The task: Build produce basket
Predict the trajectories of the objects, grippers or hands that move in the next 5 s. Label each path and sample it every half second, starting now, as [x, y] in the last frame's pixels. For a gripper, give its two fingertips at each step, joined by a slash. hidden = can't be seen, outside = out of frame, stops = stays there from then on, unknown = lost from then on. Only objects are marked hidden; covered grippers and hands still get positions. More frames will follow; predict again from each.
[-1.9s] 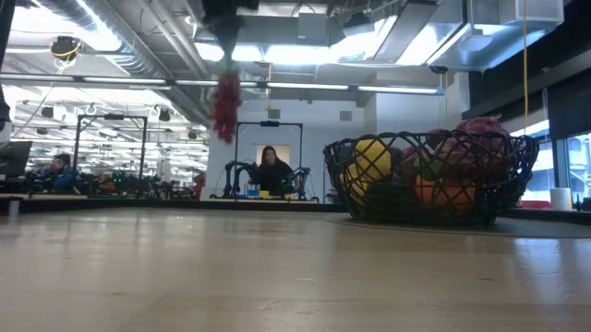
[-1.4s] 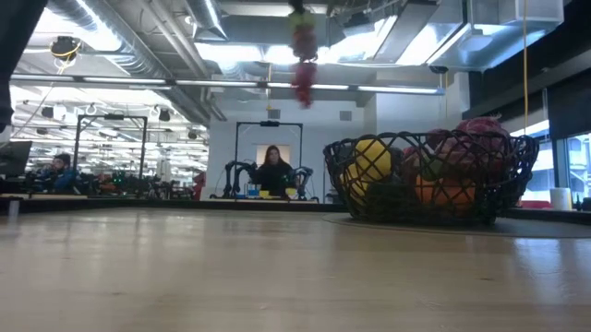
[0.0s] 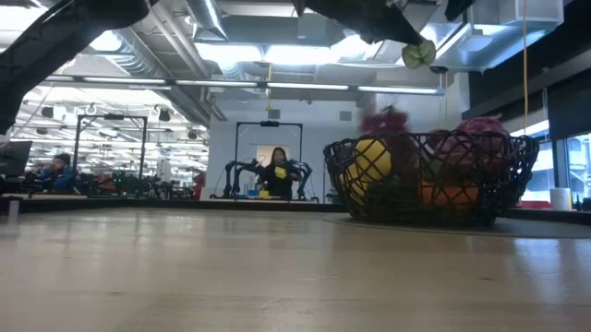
red grape bunch: [389, 138] [393, 152] [397, 166] stops
green grape leaf: [418, 53] [368, 48] [318, 42] [286, 37] [245, 21] hidden hidden hidden hidden hidden hidden
robot's left gripper: [422, 35]/[422, 35] [398, 45]/[398, 45] [324, 32]/[324, 32] [294, 19]/[294, 19] [248, 18]/[248, 18] outside outside outside outside outside outside
robot's right gripper: [446, 15]/[447, 19] [444, 24]/[445, 28] [423, 11]/[423, 17] [395, 48]/[394, 54] [399, 38]/[397, 47] [407, 23]/[406, 24] [406, 12]/[406, 12] outside outside outside outside

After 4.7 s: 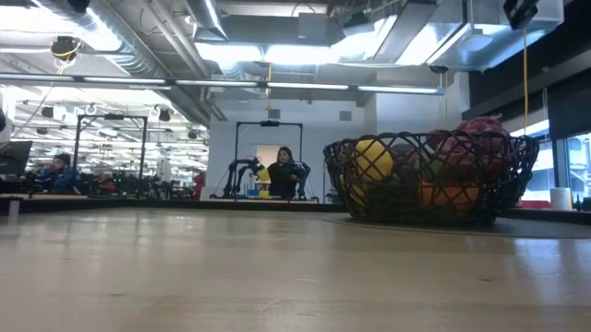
green grape leaf: hidden hidden [117, 12] [147, 64] [150, 80] [151, 90] [157, 95] stops
robot's left gripper: outside outside [113, 1]/[113, 1] [144, 49]/[144, 49] [150, 82]/[150, 82] [147, 77]/[147, 77] [152, 83]/[152, 83] stops
robot's right gripper: outside outside [459, 14]/[459, 14] [453, 32]/[453, 32] [454, 68]/[454, 68] [471, 65]/[471, 65] stops

